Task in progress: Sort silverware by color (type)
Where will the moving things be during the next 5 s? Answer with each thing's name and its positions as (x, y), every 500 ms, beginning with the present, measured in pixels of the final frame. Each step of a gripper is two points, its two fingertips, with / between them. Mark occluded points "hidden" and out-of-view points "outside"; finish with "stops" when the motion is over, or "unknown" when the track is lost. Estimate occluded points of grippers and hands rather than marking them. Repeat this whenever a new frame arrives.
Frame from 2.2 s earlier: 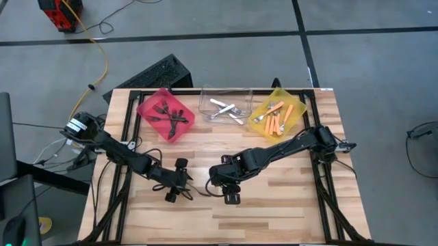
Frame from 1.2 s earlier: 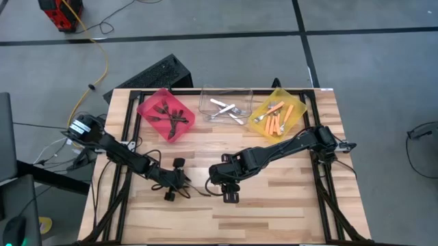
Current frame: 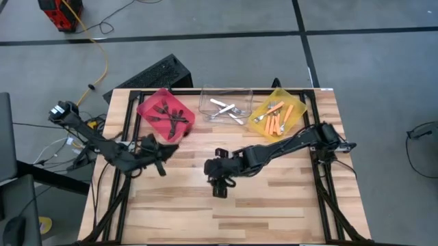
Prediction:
black fork: (180, 140) (174, 124) (173, 124) (172, 125) (174, 126) (179, 126) (188, 124) (202, 115) (216, 106) (227, 112) (227, 137)
robot's left gripper: (179, 148)/(179, 148) (170, 134)/(170, 134) (167, 134)/(167, 134) (169, 135)/(169, 135) (175, 137)/(175, 137) (177, 137)/(177, 137) (179, 136)/(179, 136) (179, 136)/(180, 141) (169, 128)/(168, 135) (162, 125)/(161, 132) (162, 124)/(162, 131)
robot's right gripper: (208, 181)/(209, 172) (185, 152)/(186, 145) (180, 131)/(179, 124) (179, 131)/(178, 119) (179, 128)/(178, 116) (179, 127)/(178, 118) (178, 126)/(178, 125) (178, 126)/(178, 126) (192, 110)/(192, 110) (236, 102)/(236, 102) (225, 136)/(225, 136)

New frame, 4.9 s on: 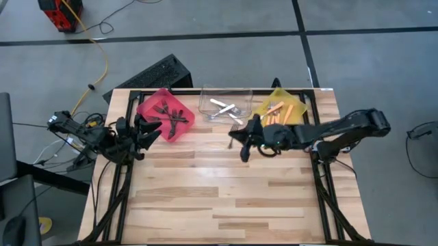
black fork: (233, 136) (202, 140) (179, 125) (168, 115) stops
robot's left gripper: (162, 125)/(162, 132) (161, 123)/(161, 130) (152, 116)/(151, 122) (151, 115)/(151, 121) (150, 111)/(150, 116) (149, 110)/(150, 114) (149, 110)/(150, 114) (149, 110)/(150, 114) (149, 110)/(150, 115) (151, 113)/(152, 118) (152, 114)/(153, 118)
robot's right gripper: (230, 133)/(230, 133) (201, 135)/(201, 135) (176, 118)/(177, 118) (164, 109)/(164, 109) (169, 112)/(169, 112) (172, 114)/(172, 113) (170, 114)/(174, 111) (164, 114)/(170, 105) (166, 92)/(172, 83) (191, 63)/(198, 53) (237, 66)/(243, 56)

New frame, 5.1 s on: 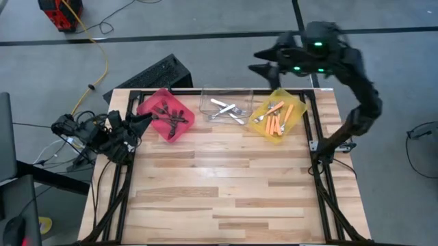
robot's left gripper: (153, 114)/(153, 118) (151, 121)/(148, 126) (133, 117)/(127, 124) (141, 114)/(139, 119) (153, 127)/(151, 133) (161, 144)/(158, 151) (159, 158)/(154, 166) (159, 166)/(154, 174) (160, 169)/(155, 177) (163, 161)/(159, 169) (164, 165)/(161, 172)
robot's right gripper: (247, 67)/(253, 56) (303, 73)/(309, 59) (301, 96)/(305, 83) (312, 110)/(310, 101) (291, 121)/(292, 113) (276, 133)/(278, 124) (275, 137)/(277, 127) (273, 139)/(276, 128) stops

